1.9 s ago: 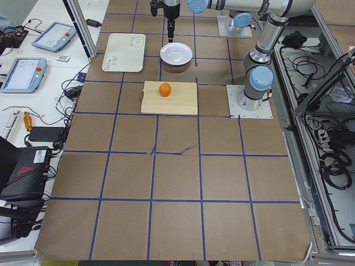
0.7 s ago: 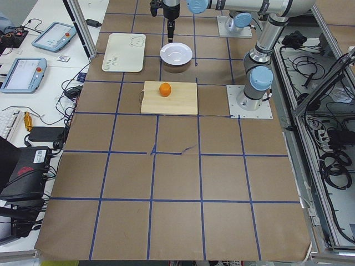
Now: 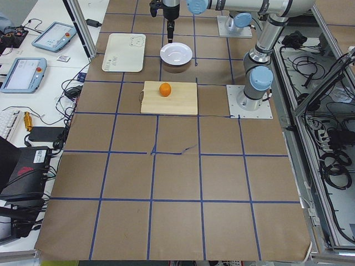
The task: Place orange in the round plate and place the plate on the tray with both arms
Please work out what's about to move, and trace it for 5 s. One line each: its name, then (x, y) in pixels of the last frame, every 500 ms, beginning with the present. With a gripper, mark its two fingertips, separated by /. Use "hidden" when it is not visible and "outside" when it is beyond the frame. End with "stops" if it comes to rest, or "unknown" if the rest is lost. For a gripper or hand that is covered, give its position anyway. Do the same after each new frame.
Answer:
orange: (165, 89) (165, 89) (165, 89) (165, 89) (166, 87) (167, 77) (169, 66) (172, 61) (175, 56) (177, 53) (177, 53)
robot's left gripper: (171, 44)/(172, 33) (170, 50)/(169, 39) (168, 73)/(169, 63) (166, 90)/(167, 80) (165, 94)/(166, 86) (165, 92)/(166, 85) (168, 74)/(169, 66) (176, 58)/(175, 51) (179, 57)/(177, 51) (176, 54)/(174, 45) (171, 52)/(169, 42)

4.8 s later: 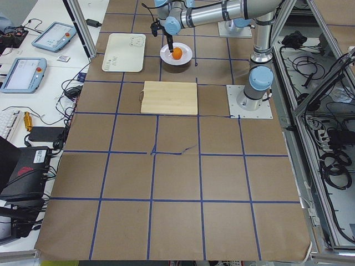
orange: (177, 53) (177, 53) (177, 53) (177, 53) (177, 53) (177, 53) (177, 53) (176, 53) (174, 54) (169, 52) (157, 42)
white round plate: (176, 54) (176, 54) (176, 54) (176, 54) (176, 54) (176, 54) (176, 54) (176, 54) (174, 54) (169, 52) (157, 42)
robot's left gripper: (173, 53)/(172, 43) (169, 48)/(166, 37) (170, 40)/(169, 29) (173, 38)/(171, 27) stops
robot's right gripper: outside (160, 6)/outside (158, 22)/(159, 17) (161, 33)/(162, 30) (166, 41)/(166, 39) (170, 46)/(169, 45) (172, 51)/(171, 49) (173, 52)/(171, 51) (172, 52)/(172, 52) (169, 50)/(168, 50) (156, 40)/(155, 40)

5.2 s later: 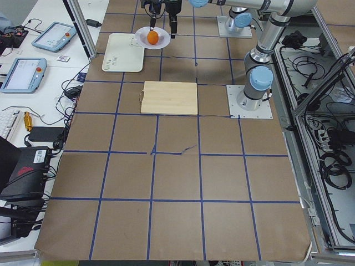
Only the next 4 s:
orange: (153, 38) (139, 40) (126, 42) (126, 47) (126, 52) (127, 53) stops
white round plate: (153, 38) (139, 40) (127, 42) (126, 46) (125, 49) stops
robot's right gripper: (151, 36)/(151, 36) (135, 35)/(135, 35) (129, 40)/(129, 40) (127, 43)/(127, 43) (126, 44)/(126, 45) (125, 44)/(127, 44) (126, 33)/(129, 30) (141, 11)/(144, 6) outside

